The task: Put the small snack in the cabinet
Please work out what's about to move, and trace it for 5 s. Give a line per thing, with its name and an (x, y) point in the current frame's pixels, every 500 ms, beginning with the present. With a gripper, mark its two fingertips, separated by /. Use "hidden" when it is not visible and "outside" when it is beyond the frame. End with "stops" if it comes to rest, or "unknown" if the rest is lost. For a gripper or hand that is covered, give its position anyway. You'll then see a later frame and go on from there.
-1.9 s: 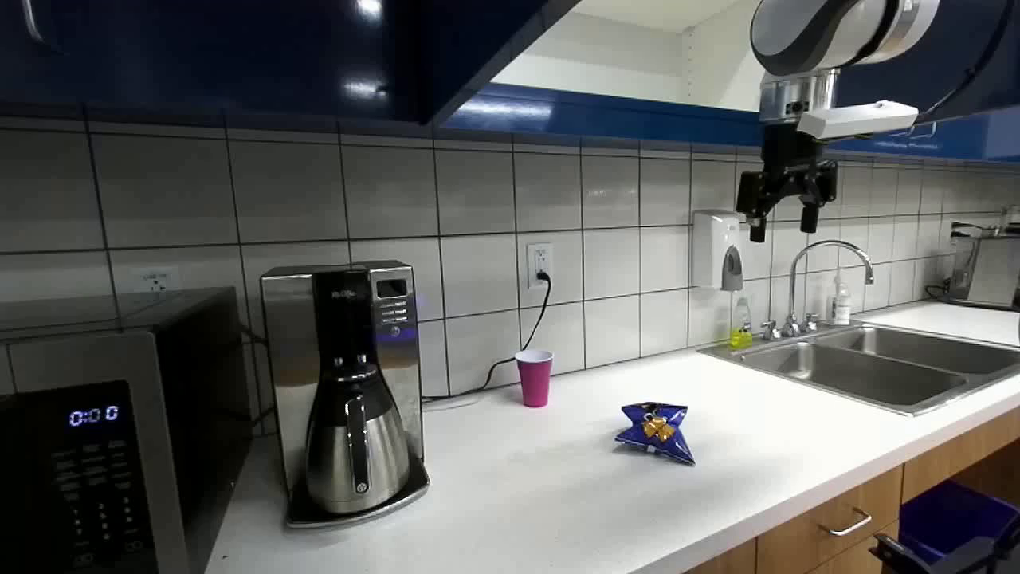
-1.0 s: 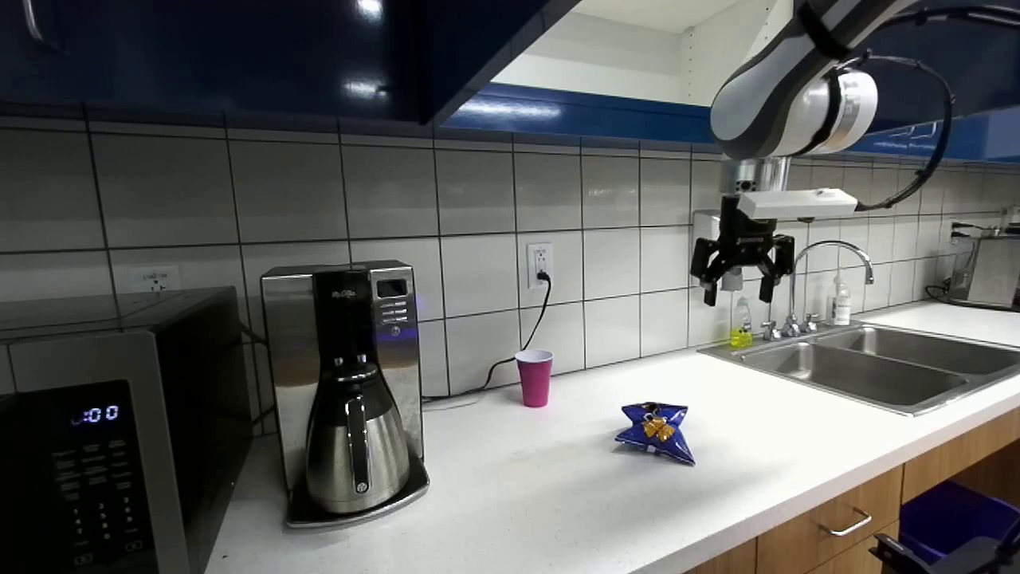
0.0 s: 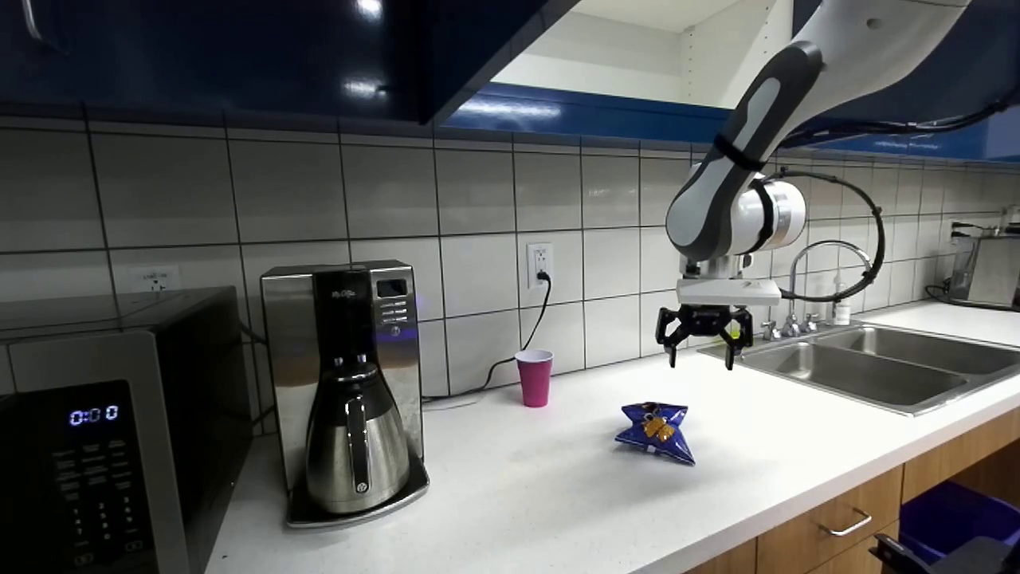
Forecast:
blue snack bag: (655, 432) (655, 432) (655, 432) (655, 432) (655, 432) (655, 432) (656, 431) (656, 428) (664, 415) (676, 396) (687, 377)
gripper: (727, 367)/(675, 366) (717, 384)/(668, 383) (701, 401)/(653, 401) (687, 409)/(640, 409) (685, 414)/(639, 415) (681, 418)/(640, 418) (666, 422)/(652, 422) (657, 418)/(656, 418) (656, 412)/(655, 412) (666, 395)/(665, 395) (682, 368)/(681, 368)

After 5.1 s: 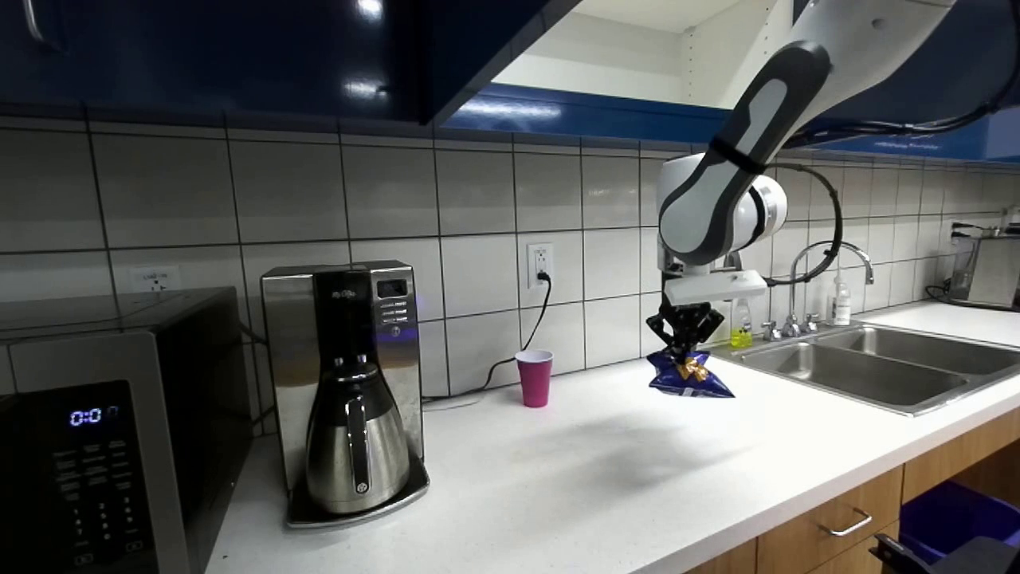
blue snack bag: (688, 375) (695, 318) (702, 262) (700, 197) (682, 115) (658, 57) (631, 46) (618, 58) (606, 74) (606, 88) (606, 89)
gripper: (684, 364)/(683, 364) (697, 320)/(696, 320) (703, 268)/(702, 268) (698, 184)/(697, 184) (682, 98)/(682, 98) (660, 38)/(659, 38) (635, 31)/(635, 31) (617, 47)/(616, 47) (608, 62)/(607, 62) (614, 66)/(598, 66) (629, 57)/(589, 59)

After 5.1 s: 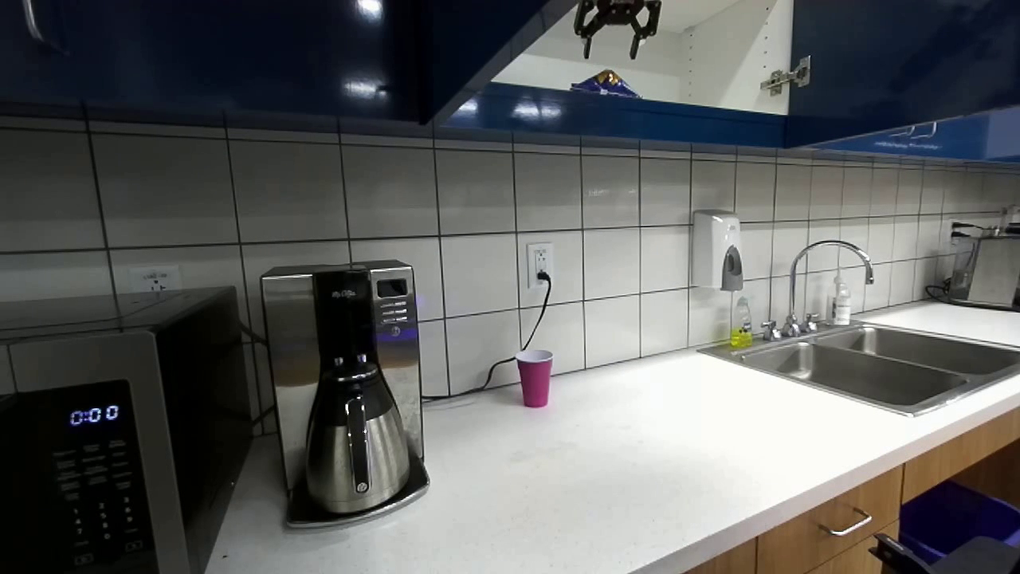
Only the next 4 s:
gripper: (631, 56)/(589, 57) (643, 35)/(599, 35) (673, 12)/(625, 8) (714, 29)/(661, 24) (724, 96)/(675, 90) (742, 168)/(699, 170) (766, 214)/(725, 222) (782, 241)/(742, 252) (782, 242)/(742, 253)

